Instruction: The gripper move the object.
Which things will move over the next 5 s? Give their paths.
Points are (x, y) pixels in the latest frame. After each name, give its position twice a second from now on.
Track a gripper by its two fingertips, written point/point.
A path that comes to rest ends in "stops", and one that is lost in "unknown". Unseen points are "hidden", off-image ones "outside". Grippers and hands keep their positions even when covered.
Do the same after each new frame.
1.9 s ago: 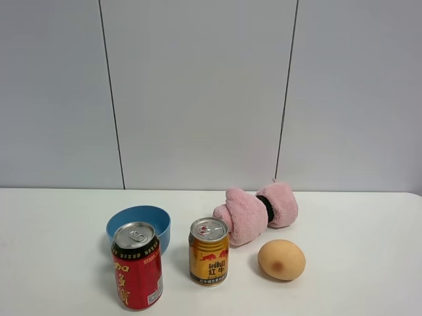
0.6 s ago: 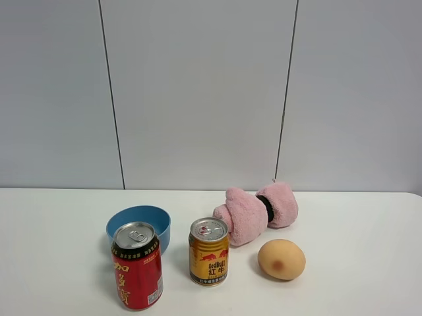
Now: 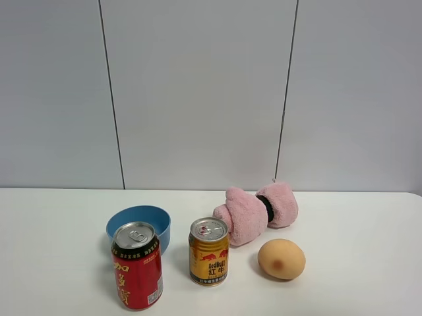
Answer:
pink rolled towel with black band: (256, 214) (256, 214) (256, 214) (256, 214) (256, 214) (256, 214) (256, 214) (255, 213) (251, 210) (248, 173) (227, 116)
black robot gripper: outside (401, 133)/(419, 132) (319, 146)/(355, 148) (240, 157)/(295, 165) (256, 153)/(301, 181) (236, 186)/(269, 220) (242, 199)/(269, 227) (247, 204)/(266, 227) (246, 203)/(260, 222) (237, 172)/(254, 179) (213, 125)/(230, 121)

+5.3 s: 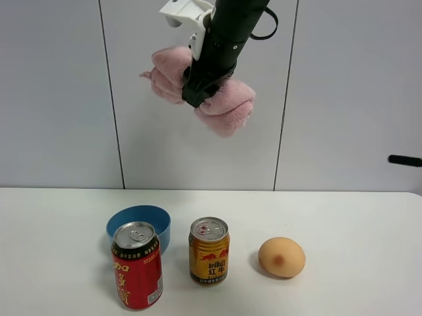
pink rolled towel with black band: (201, 91) (176, 144) (162, 173) (157, 182) (156, 188) stops
black robot gripper: (190, 103)/(204, 95) (175, 164)/(183, 154) (161, 197)/(167, 184) (157, 206)/(163, 192) (159, 191)/(166, 177) (173, 112)/(184, 96) (188, 32)/(203, 14) (232, 28)/(268, 3) (311, 86)/(360, 62) (367, 130)/(421, 109) outside

